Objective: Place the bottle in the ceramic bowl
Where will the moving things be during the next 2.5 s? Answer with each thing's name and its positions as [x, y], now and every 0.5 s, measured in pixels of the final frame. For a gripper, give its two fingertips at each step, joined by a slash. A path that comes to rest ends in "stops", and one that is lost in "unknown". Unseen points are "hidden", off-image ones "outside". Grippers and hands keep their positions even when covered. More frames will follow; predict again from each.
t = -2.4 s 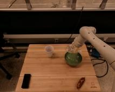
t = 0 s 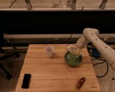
clear plastic bottle with white label: [75, 51] [75, 51] [75, 51] [74, 51] [74, 53] [74, 58]
robot's right gripper: [75, 51]/[75, 51] [75, 51]/[75, 51] [75, 52]/[75, 51] [75, 55]/[73, 50] [76, 57]/[72, 48] [76, 58]/[71, 49]

